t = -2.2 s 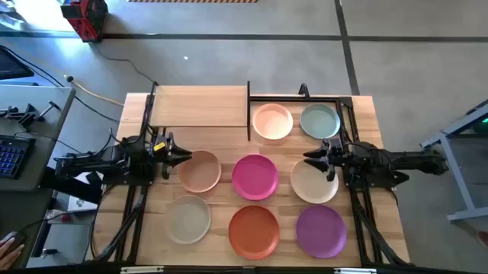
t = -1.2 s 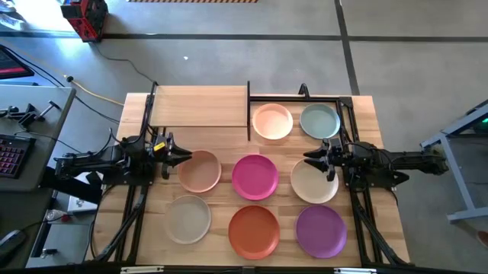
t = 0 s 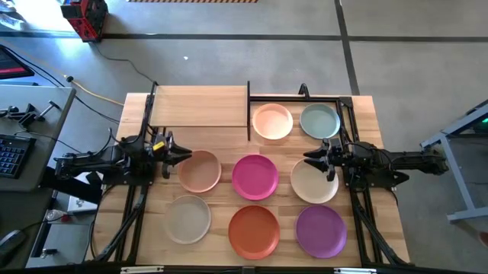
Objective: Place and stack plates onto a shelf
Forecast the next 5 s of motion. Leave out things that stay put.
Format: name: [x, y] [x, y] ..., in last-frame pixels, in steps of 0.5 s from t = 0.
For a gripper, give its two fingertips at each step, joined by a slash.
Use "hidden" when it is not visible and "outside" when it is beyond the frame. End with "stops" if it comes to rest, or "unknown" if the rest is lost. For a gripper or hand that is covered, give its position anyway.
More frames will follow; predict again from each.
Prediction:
robot's left gripper: [192, 153]/[192, 156] [192, 152]/[192, 154] [190, 143]/[190, 145] [182, 133]/[182, 135] [177, 125]/[177, 127] [174, 117]/[174, 118] [167, 110]/[166, 112] [174, 98]/[175, 100] [194, 96]/[196, 98] [193, 101]/[195, 102] [195, 104]/[197, 106]
robot's right gripper: [304, 160]/[304, 155] [304, 160]/[304, 155] [304, 160]/[304, 155] [304, 160]/[304, 155] [305, 156]/[305, 152] [311, 141]/[311, 137] [332, 120]/[333, 113] [319, 109]/[324, 102] [292, 119]/[294, 112] [278, 130]/[279, 123] [270, 139]/[270, 133]

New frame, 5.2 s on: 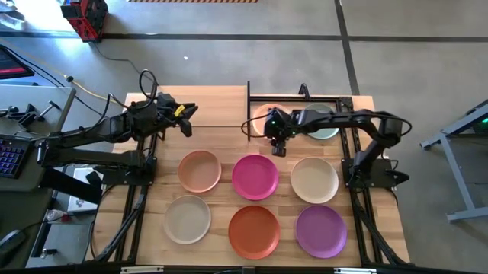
light peach plate: [272, 122] [272, 122] [272, 122] [272, 122] [273, 121] [275, 119] [278, 107] [269, 65] [251, 58] [232, 70] [222, 95]
robot's right gripper: [270, 142]/[270, 136] [270, 142]/[271, 136] [271, 140]/[272, 135] [272, 143]/[273, 137] [272, 141]/[272, 139] [273, 136]/[273, 136] [276, 120]/[276, 120] [262, 86]/[262, 86] [251, 68]/[251, 68] [228, 94]/[228, 94] [223, 116]/[223, 116]

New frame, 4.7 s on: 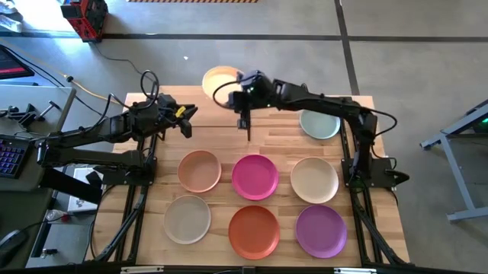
light peach plate: [223, 85] [222, 102] stops
robot's left gripper: [195, 106]/[197, 108] [195, 107]/[197, 109] [195, 107]/[197, 109] [195, 107]/[197, 109] [195, 107]/[197, 109] [195, 110]/[197, 112] [183, 140]/[185, 141] [177, 155]/[179, 155] [177, 161]/[180, 161] [178, 163]/[180, 163] [178, 166]/[181, 166]
robot's right gripper: [225, 106]/[225, 106] [224, 120]/[224, 120] [226, 123]/[226, 123] [226, 124]/[226, 124] [227, 126]/[226, 123] [224, 120]/[224, 117] [233, 110]/[233, 106] [242, 109]/[242, 105] stops

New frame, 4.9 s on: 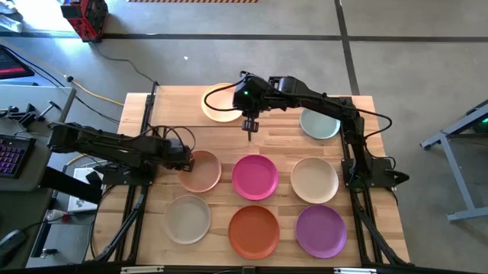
brownish pink plate: [199, 171] [198, 171] [201, 173] [205, 164] [208, 156] [211, 144] [214, 136] [216, 135] [216, 135] [218, 134] [221, 135]
robot's left gripper: [179, 165]/[181, 166] [179, 167]/[181, 167] [184, 165]/[184, 165] [187, 158]/[187, 158] [192, 144]/[192, 144] [193, 129]/[193, 129] [196, 118]/[196, 118] [197, 118]/[197, 118] [198, 117]/[198, 117] [199, 116]/[200, 117] [203, 116]/[207, 120]
robot's right gripper: [241, 109]/[242, 105] [242, 109]/[242, 105] [242, 109]/[242, 106] [241, 111]/[242, 107] [237, 117]/[239, 109] [228, 125]/[230, 118] [228, 124]/[231, 117] [230, 120]/[230, 119] [231, 118]/[231, 118] stops

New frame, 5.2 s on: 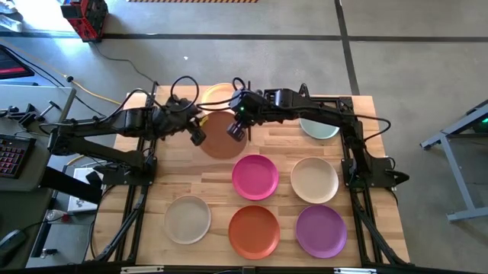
brownish pink plate: [223, 135] [226, 118] [226, 84] [226, 86] [225, 94] [225, 97] [224, 101] stops
robot's left gripper: [202, 111]/[206, 115] [202, 91]/[206, 96] [197, 85]/[202, 89] [195, 83]/[200, 87] [194, 85]/[199, 89] [194, 85]/[199, 89] [194, 85]/[199, 89] [194, 86]/[198, 90] [195, 105]/[198, 109] [189, 137]/[191, 142] [183, 165]/[183, 170]
robot's right gripper: [236, 115]/[236, 115] [238, 98]/[238, 98] [243, 67]/[243, 67] [243, 75]/[243, 75] [242, 83]/[242, 83] [242, 85]/[242, 85] [241, 87]/[241, 87] [237, 86]/[241, 84] [242, 106]/[244, 104] [245, 144]/[247, 141] [237, 156]/[239, 152]

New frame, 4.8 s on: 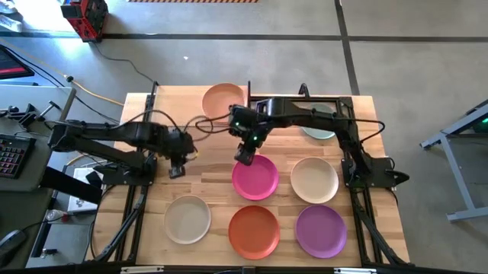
grey plate: [188, 219] [188, 219] [188, 219] [188, 219] [186, 218] [184, 219] [184, 214] [187, 196] [196, 170] [203, 149] [208, 139]
robot's left gripper: [186, 157]/[187, 162] [182, 178]/[182, 183] [185, 189]/[185, 194] [181, 193]/[182, 198] [182, 194]/[182, 198] [183, 197]/[183, 197] [182, 192]/[182, 192] [178, 176]/[178, 176] [183, 150]/[183, 150] [184, 130]/[184, 130] [188, 122]/[188, 122]
robot's right gripper: [241, 154]/[243, 150] [234, 158]/[237, 154] [234, 158]/[236, 154] [234, 158]/[236, 154] [234, 158]/[236, 154] [234, 158]/[236, 154] [234, 158]/[236, 154] [233, 153]/[236, 147] [221, 145]/[225, 136] [220, 136]/[225, 128] [222, 132]/[225, 129]

